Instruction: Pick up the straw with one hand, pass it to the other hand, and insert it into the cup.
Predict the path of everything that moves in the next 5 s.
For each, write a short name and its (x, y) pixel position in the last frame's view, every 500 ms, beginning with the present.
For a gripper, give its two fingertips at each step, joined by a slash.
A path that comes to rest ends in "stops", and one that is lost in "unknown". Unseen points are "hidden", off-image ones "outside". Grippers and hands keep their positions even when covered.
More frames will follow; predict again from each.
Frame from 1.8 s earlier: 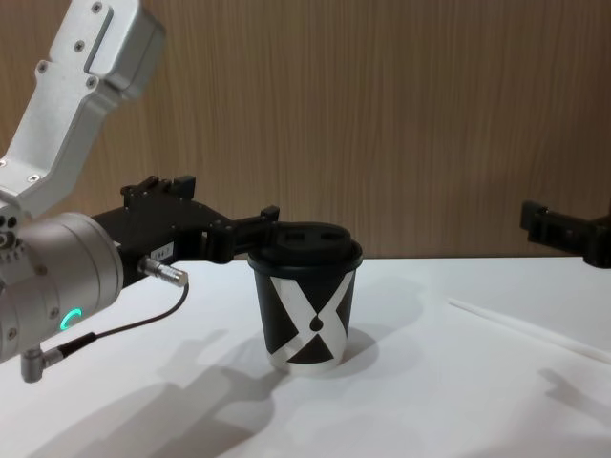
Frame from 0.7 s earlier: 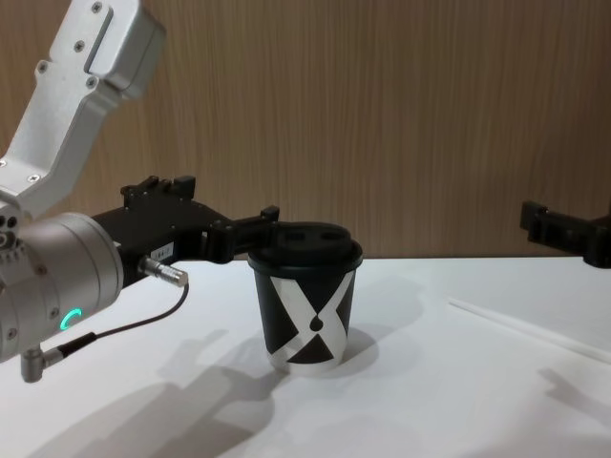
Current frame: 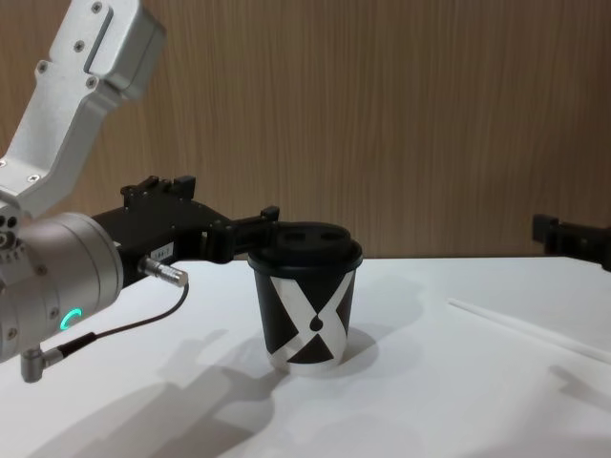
white straw: (540, 333) (540, 333) (540, 333) (540, 333) (540, 333) (540, 333) (540, 333) (540, 333) (545, 335) (548, 329) (543, 262)
right gripper: (551, 239)/(538, 227) (565, 260)/(550, 250) (579, 281)/(562, 273) (587, 304)/(569, 296) (596, 327)/(575, 319) (602, 344)/(579, 337) (603, 353)/(579, 346) (608, 354)/(585, 352) (606, 353)/(594, 352) (601, 345)/(596, 342) (588, 280)/(584, 276)

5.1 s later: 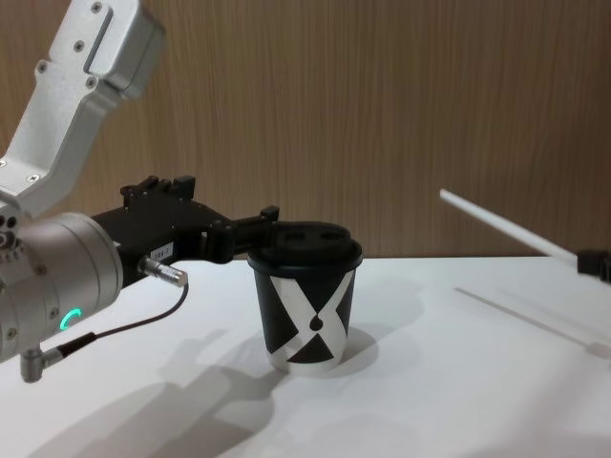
white straw: (542, 245) (493, 134) (417, 55) (388, 33) (382, 32) stops
left gripper: (273, 217)/(188, 185) (273, 217)/(188, 185) (273, 217)/(188, 185) (273, 217)/(188, 185) (273, 215)/(188, 184) (289, 146)/(202, 128) (296, 87)/(216, 81) (289, 44)/(227, 51) (282, 0)/(239, 20) (305, 0)/(271, 20) (326, 0)/(292, 13)
right gripper: (585, 264)/(580, 260) (529, 156)/(525, 153) (449, 80)/(446, 76) (416, 54)/(414, 51) (410, 53)/(408, 50) stops

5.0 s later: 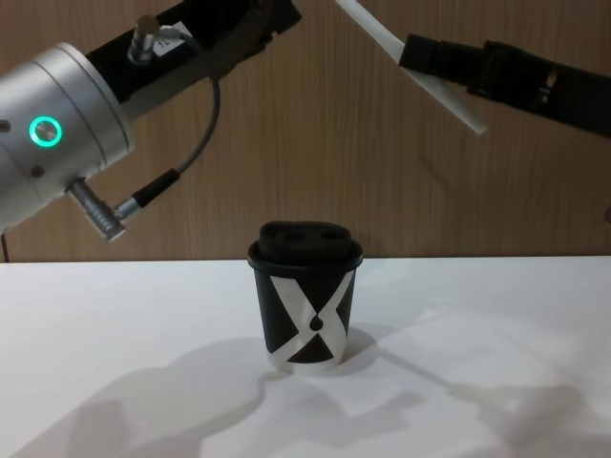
white straw: (380, 32) (380, 32) (380, 32) (380, 32) (380, 32) (380, 32) (370, 37) (353, 46) (336, 54) (319, 64) (301, 76)
left gripper: (326, 0)/(292, 13) (344, 0)/(309, 15) (357, 0)/(320, 18) (365, 0)/(328, 17) (362, 0)/(336, 8) (348, 0)/(338, 1) (335, 0)/(330, 0) (323, 0)/(317, 0) (312, 0)/(305, 0) (304, 4)/(295, 5) (298, 11)/(287, 13)
right gripper: (407, 52)/(406, 50) (407, 52)/(406, 50) (407, 52)/(406, 50) (407, 52)/(406, 50) (407, 52)/(406, 50) (407, 52)/(406, 50) (400, 50)/(410, 52) (389, 45)/(416, 55) (378, 41)/(423, 59) stops

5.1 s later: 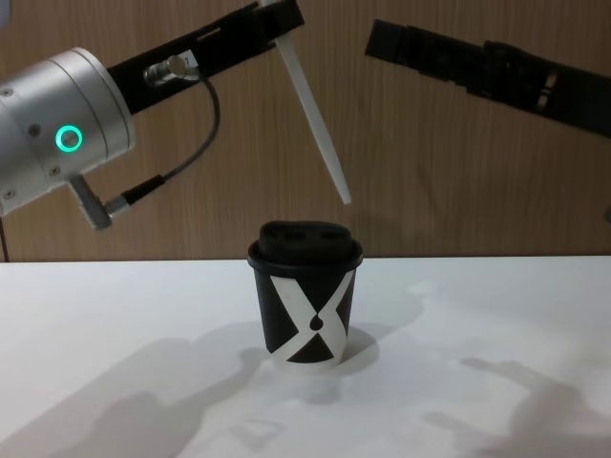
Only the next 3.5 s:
white straw: (298, 78) (300, 89) (303, 100) (308, 116) (322, 170) (338, 231) stops
left gripper: (297, 12)/(285, 14) (304, 30)/(292, 32) (310, 48)/(299, 50) (318, 66)/(306, 68) (332, 86)/(309, 87) (346, 108)/(295, 107) (343, 126)/(268, 122) (336, 131)/(255, 127)
right gripper: (373, 39)/(426, 60) (373, 39)/(426, 60) (373, 39)/(426, 60) (373, 39)/(426, 60) (373, 39)/(426, 60) (373, 41)/(426, 62) (381, 56)/(433, 76) (393, 73)/(445, 92)

